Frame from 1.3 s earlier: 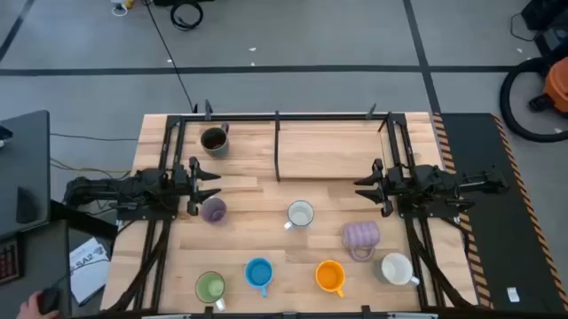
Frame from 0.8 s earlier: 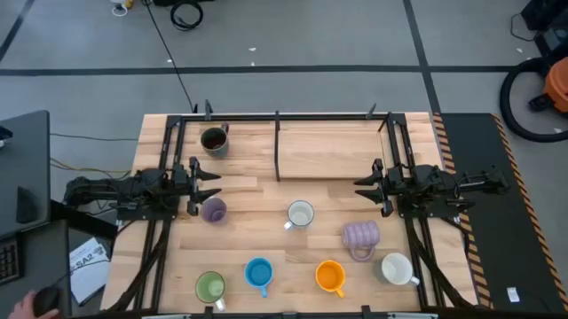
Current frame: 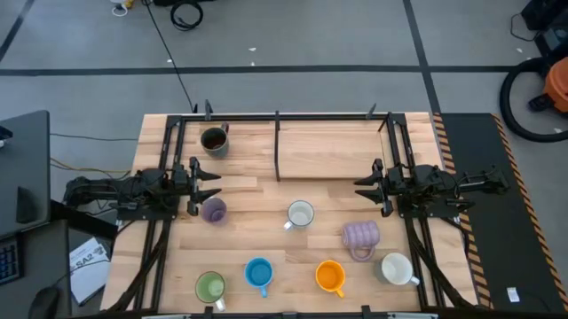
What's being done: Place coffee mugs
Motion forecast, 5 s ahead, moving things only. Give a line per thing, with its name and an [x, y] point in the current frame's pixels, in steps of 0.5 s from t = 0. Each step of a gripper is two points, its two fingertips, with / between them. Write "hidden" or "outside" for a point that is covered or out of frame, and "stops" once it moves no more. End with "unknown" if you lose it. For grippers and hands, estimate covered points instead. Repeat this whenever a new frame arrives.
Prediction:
robot's right gripper: [354, 190]/[353, 183] [354, 190]/[353, 183] [355, 188]/[354, 181] [363, 177]/[360, 169] [377, 175]/[371, 165] [379, 206]/[375, 199] [386, 240]/[386, 231] [395, 259]/[397, 248] [400, 268]/[402, 255] [401, 265]/[403, 253] [396, 258]/[399, 246]

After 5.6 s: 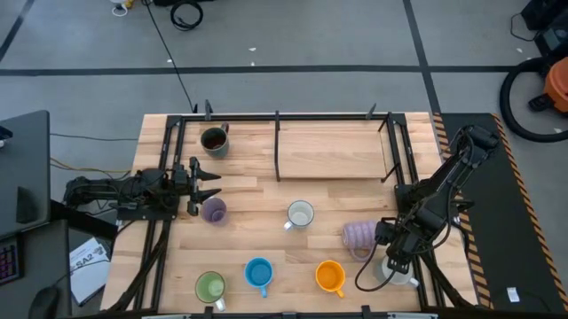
teal and white mug: [395, 269] [389, 269] [386, 271] [375, 251] [362, 206] [361, 171] [361, 135] [364, 125] [370, 121] [372, 128] [374, 131]
robot's right gripper: [394, 257]/[396, 249] [393, 254]/[394, 254] [392, 260]/[392, 259] [384, 236]/[384, 235] [371, 193]/[371, 192] [365, 155]/[366, 154] [363, 120]/[363, 120] [367, 114]/[367, 113] [374, 110]/[374, 109] [376, 117]/[376, 117] [378, 120]/[378, 119]

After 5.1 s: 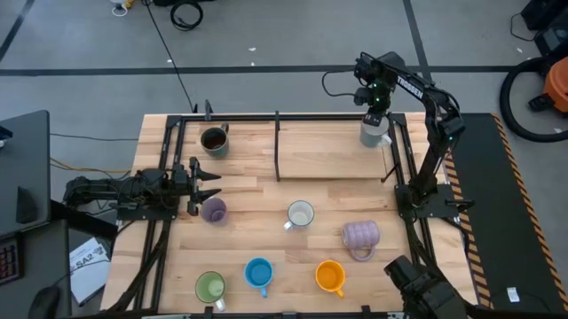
robot's left gripper: [222, 178]/[222, 189] [222, 178]/[222, 189] [222, 178]/[222, 189] [222, 178]/[222, 189] [222, 178]/[222, 189] [222, 178]/[222, 189] [222, 178]/[222, 189] [212, 157]/[214, 166] [201, 135]/[206, 140] [189, 122]/[198, 122] [193, 133]/[203, 132]
robot's right gripper: [377, 120]/[378, 119] [379, 118]/[380, 117] [378, 118]/[379, 116] [376, 120]/[380, 113] [375, 120]/[379, 112] [376, 119]/[380, 111] [369, 109]/[373, 101] [342, 110]/[345, 103] [322, 121]/[324, 112] [312, 124]/[313, 114] [308, 123]/[309, 112]

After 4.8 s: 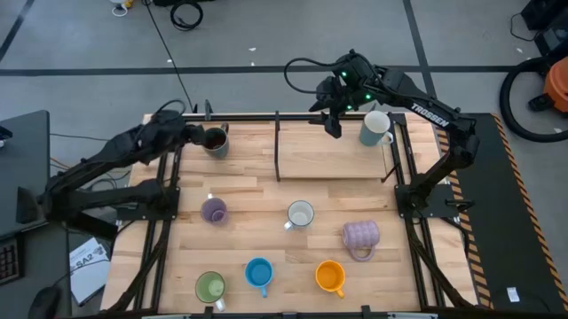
dark gray mug: [215, 142] [215, 142] [215, 142] [215, 142] [217, 144] [226, 157] [236, 170] [245, 182] [255, 194] [266, 200] [285, 184]
robot's left gripper: [192, 127]/[201, 127] [194, 135]/[203, 133] [197, 143]/[207, 141] [199, 146]/[207, 145] [202, 145]/[205, 145] [207, 147]/[207, 147] [224, 159]/[224, 159] [239, 174]/[239, 175] [248, 189]/[248, 190] [257, 187]/[257, 187] [270, 178]/[271, 179]

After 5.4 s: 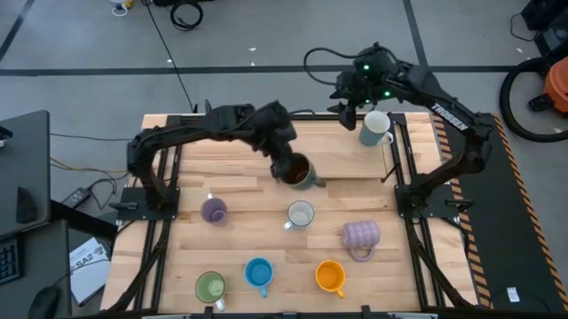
dark gray mug: [299, 172] [299, 159] [299, 147] stops
robot's left gripper: [292, 155]/[292, 156] [295, 142]/[295, 143] [291, 134]/[291, 135] [290, 135]/[290, 136] [292, 133]/[293, 136] [292, 131]/[295, 137] [289, 120]/[292, 126] [268, 135]/[271, 143] [255, 169]/[258, 177] stops
robot's right gripper: [327, 110]/[329, 99] [341, 103]/[345, 93] [341, 104]/[344, 93] [341, 104]/[344, 93] [341, 104]/[344, 93] [341, 104]/[344, 93] [340, 106]/[343, 95] [333, 108]/[336, 97] [313, 112]/[315, 101] [295, 129]/[297, 119] [296, 129]/[298, 120]

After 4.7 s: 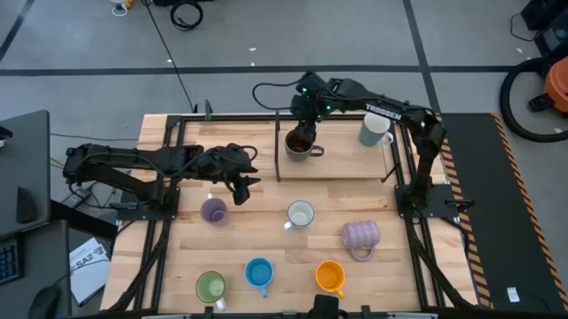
dark gray mug: [300, 145] [300, 145] [300, 145] [302, 144] [313, 140] [324, 136] [336, 130] [341, 130] [347, 126] stops
robot's right gripper: [296, 129]/[298, 120] [298, 134]/[299, 124] [299, 137]/[301, 128] [300, 134]/[300, 131] [302, 132]/[303, 131] [321, 121]/[321, 120] [339, 118]/[339, 117] [346, 118]/[347, 117] [349, 116]/[349, 115] stops

